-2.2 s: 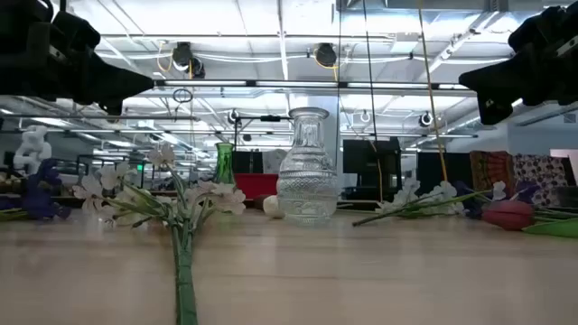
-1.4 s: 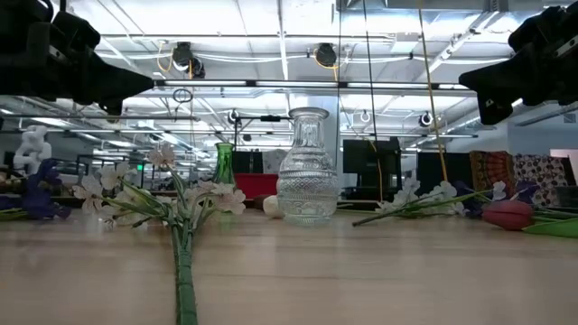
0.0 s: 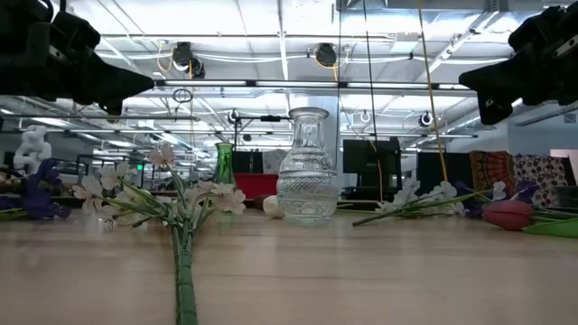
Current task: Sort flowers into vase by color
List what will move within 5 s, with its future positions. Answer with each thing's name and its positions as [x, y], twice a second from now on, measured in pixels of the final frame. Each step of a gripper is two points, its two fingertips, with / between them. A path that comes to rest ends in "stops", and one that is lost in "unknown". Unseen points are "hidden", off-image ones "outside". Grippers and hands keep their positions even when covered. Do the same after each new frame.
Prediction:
white flower bunch: [424, 201] [424, 201] [424, 201] [424, 201] [424, 201] [420, 201] [406, 187] [379, 118] [352, 49] [325, 7] [304, 10]
robot's right gripper: [460, 81]/[460, 81] [438, 91]/[438, 91] [389, 72]/[389, 72] [410, 139]/[413, 139] [385, 187]/[408, 188] [391, 217]/[419, 216] [421, 216]/[422, 216] [412, 125]/[412, 125] [361, 46]/[361, 46] outside [293, 9]/[293, 9]

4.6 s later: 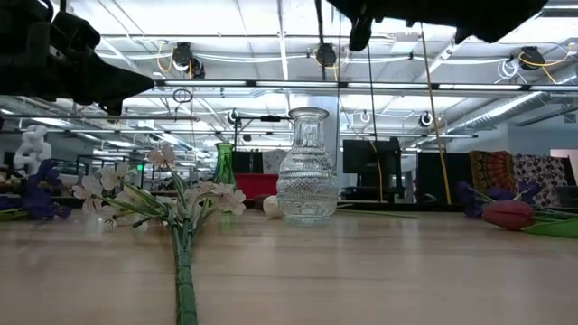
white flower bunch: [319, 7] [300, 11] [296, 29] [287, 49] [281, 61] stops
robot's right gripper: outside [293, 10]/[293, 10] [291, 38]/[291, 38] [295, 69]/[296, 75] [318, 57]/[317, 67] [344, 25]/[344, 35] [346, 33]/[347, 42] [347, 34]/[347, 43] [361, 77]/[369, 84] [378, 110]/[388, 117] [398, 137]/[408, 142]

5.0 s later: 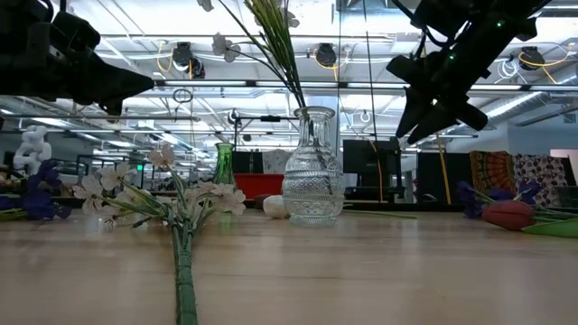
purple flower bunch: [23, 200] [23, 200] [23, 200] [23, 200] [23, 200] [23, 200] [23, 200] [23, 200] [23, 200] [28, 191] [80, 144]
robot's left gripper: [151, 86]/[149, 84] [151, 86]/[149, 85] [151, 86]/[149, 84] [167, 45]/[167, 45] [118, 94]/[118, 94] [17, 96]/[17, 96] outside outside outside outside outside/[1, 133]
robot's right gripper: [398, 137]/[408, 142] [425, 153]/[435, 156] [442, 160]/[446, 162] [441, 160]/[442, 161] [457, 166]/[457, 166] [465, 169]/[465, 169] [455, 166]/[455, 166] [451, 164]/[452, 165] [452, 165]/[452, 165] [448, 163]/[448, 163] [442, 161]/[442, 161]

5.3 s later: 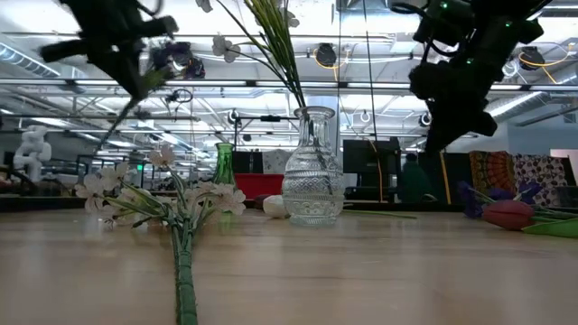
purple flower bunch: [152, 84] [216, 61] [224, 66] [228, 65] [232, 64] [233, 67] [229, 80] [225, 93] [226, 99] [228, 106] [230, 109]
robot's left gripper: [137, 97]/[137, 97] [212, 79]/[212, 79] [220, 81]/[220, 81] [229, 62]/[229, 62] [235, 74]/[235, 74] [234, 76]/[234, 76] [230, 90]/[230, 90] [224, 107]/[224, 106] [221, 115]/[221, 113] [214, 124]/[217, 117] [185, 112]/[189, 108]
robot's right gripper: [426, 154]/[426, 154] [405, 143]/[406, 143] [406, 142]/[406, 143] [404, 141]/[404, 142] [402, 140]/[403, 141] [402, 140]/[403, 141] [402, 140]/[403, 141] [402, 140]/[402, 141] [398, 137]/[398, 137] [399, 138]/[399, 138] [430, 158]/[431, 158]

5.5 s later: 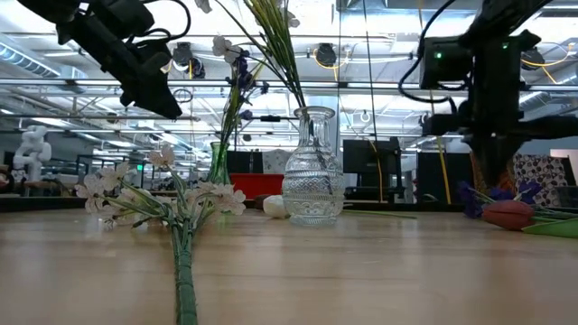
purple flower bunch: [511, 201] [511, 201] [483, 180] [435, 144] [397, 82] hidden hidden [203, 3] [200, 3] stops
red tulip: [540, 219] [540, 219] [534, 218] [524, 216] stops
robot's left gripper: [174, 117]/[179, 113] [174, 117]/[179, 114] [174, 117]/[179, 114] [179, 112]/[184, 107] [184, 68]/[188, 62] [181, 9]/outside outside outside outside outside outside
robot's right gripper: [492, 185]/[493, 185] [505, 199]/[529, 198] [508, 228]/[527, 226] [440, 167]/[440, 168] [390, 99]/[390, 99] [363, 4]/[363, 4] outside outside outside outside outside

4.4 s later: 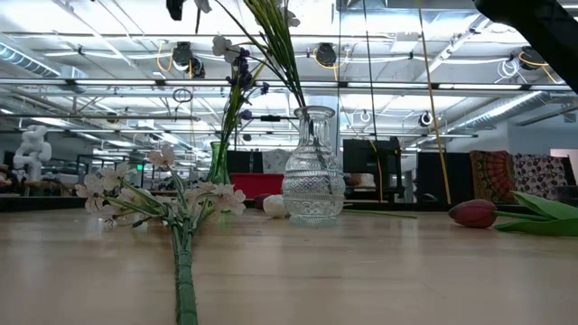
purple flower bunch: [199, 3] [201, 3] [185, 3] [189, 16] [200, 38] [217, 57] [227, 75] [214, 78] [217, 84] [219, 92] [219, 96]
robot's left gripper: outside outside outside [201, 38]/[202, 37] [215, 59]/[215, 59] [231, 81]/[231, 80] [239, 101]/[239, 100] [226, 106]/[226, 106] [227, 116]/[228, 115] [228, 117]/[230, 111] [218, 116]/[221, 110]
robot's right gripper: outside outside outside [339, 23]/[340, 23] [358, 63]/[358, 63] [371, 96]/[371, 96] stops

